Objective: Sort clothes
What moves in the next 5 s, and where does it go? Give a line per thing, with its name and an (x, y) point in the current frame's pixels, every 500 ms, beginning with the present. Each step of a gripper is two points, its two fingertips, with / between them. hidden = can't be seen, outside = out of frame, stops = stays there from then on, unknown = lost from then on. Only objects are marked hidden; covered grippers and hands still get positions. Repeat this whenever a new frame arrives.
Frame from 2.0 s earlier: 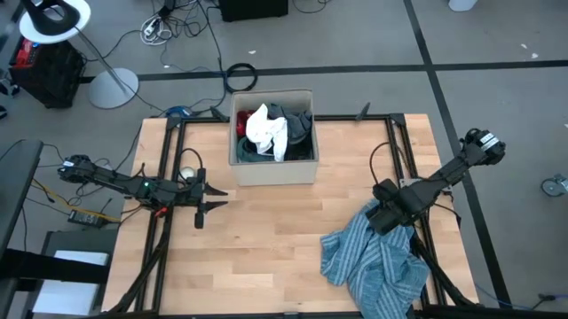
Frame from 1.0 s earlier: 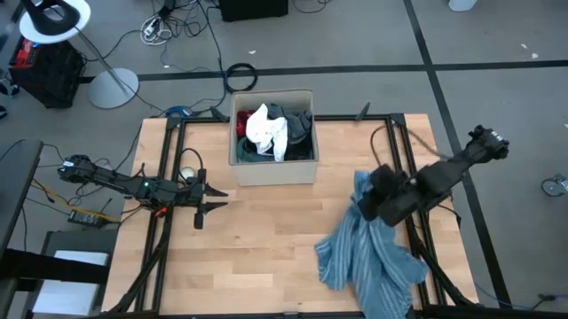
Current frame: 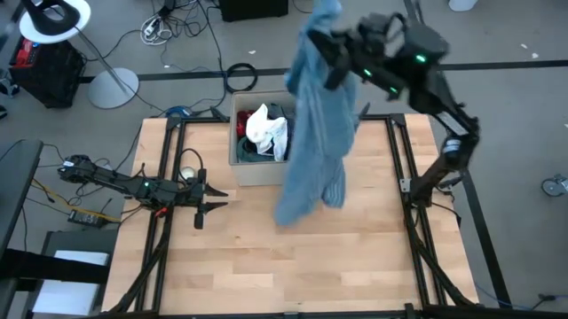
blue striped shirt: (318, 118) (299, 144) (298, 152) (296, 160) (296, 158) (296, 156) (296, 156) (295, 156) (293, 155) (291, 154) (287, 151)
robot's right gripper: (313, 31)/(313, 29) (274, 63)/(275, 62) (281, 128)/(282, 127) (256, 146)/(258, 144) (258, 136)/(262, 130) (302, 124)/(308, 115) (341, 160)/(347, 151) (337, 180)/(343, 172) (329, 178)/(337, 166) (321, 184)/(321, 183) (306, 162)/(306, 162)

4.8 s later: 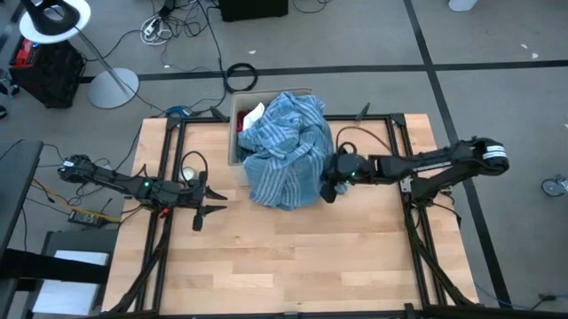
blue striped shirt: (290, 153) (283, 147) (279, 146) (276, 146) (275, 146) (274, 146) (270, 146) (265, 145) (260, 145) stops
beige fabric bin: (273, 137) (274, 137) (274, 137) (274, 137) (274, 137) (274, 137) (270, 137) (265, 137) (260, 137) stops
robot's right gripper: (313, 174)/(314, 174) (288, 131)/(288, 130) (251, 94)/(251, 94) (253, 137)/(253, 136) (249, 139)/(254, 132) (265, 112)/(271, 103) (288, 136)/(294, 129) (260, 149)/(264, 142) (262, 148)/(266, 143) (284, 131)/(288, 124) (316, 133)/(321, 126)

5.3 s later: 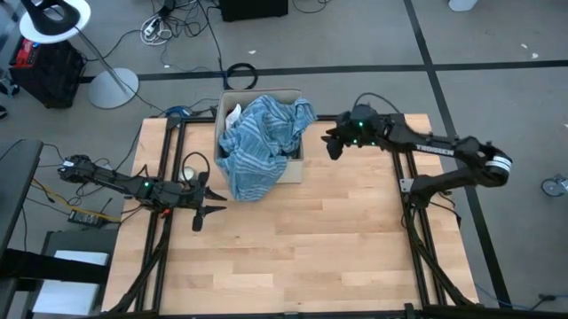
beige fabric bin: (259, 136) (259, 136) (259, 136) (259, 136) (260, 136) (264, 136) (268, 136) stops
robot's right gripper: (321, 138)/(325, 133) (306, 129)/(309, 125) (298, 102)/(298, 102) (256, 124)/(256, 124) (242, 140)/(243, 136) (249, 141)/(253, 133) (268, 136)/(271, 128) (287, 139)/(289, 129) (304, 187)/(307, 178) (278, 203)/(281, 194) (266, 203)/(270, 195)

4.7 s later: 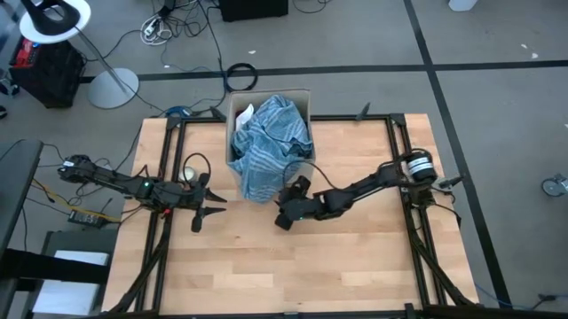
blue striped shirt: (269, 145) (268, 143) (269, 136) (267, 134) stops
robot's right gripper: (275, 201)/(279, 193) (257, 199)/(261, 191) (240, 168)/(243, 163) (253, 108)/(256, 104) (261, 111)/(263, 109) (255, 137)/(258, 130) (264, 130)/(271, 121) (271, 131)/(278, 124) (271, 123)/(277, 115) (294, 131)/(294, 130) (323, 162)/(323, 161)

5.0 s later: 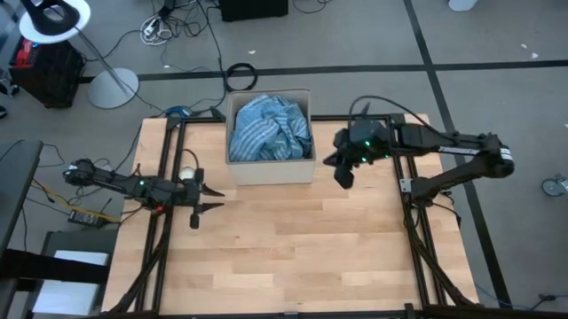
robot's left gripper: (225, 196)/(224, 204) (221, 196)/(219, 204) (222, 187)/(221, 195) (223, 178)/(223, 185) stops
robot's right gripper: (323, 162)/(323, 161) (329, 184)/(330, 183) (329, 189)/(329, 188) (329, 183)/(329, 182) (329, 183)/(329, 182) (339, 180)/(339, 179) (343, 190)/(343, 189) (347, 189)/(347, 187) (348, 192)/(348, 190) (348, 187)/(348, 186) (348, 178)/(348, 177)

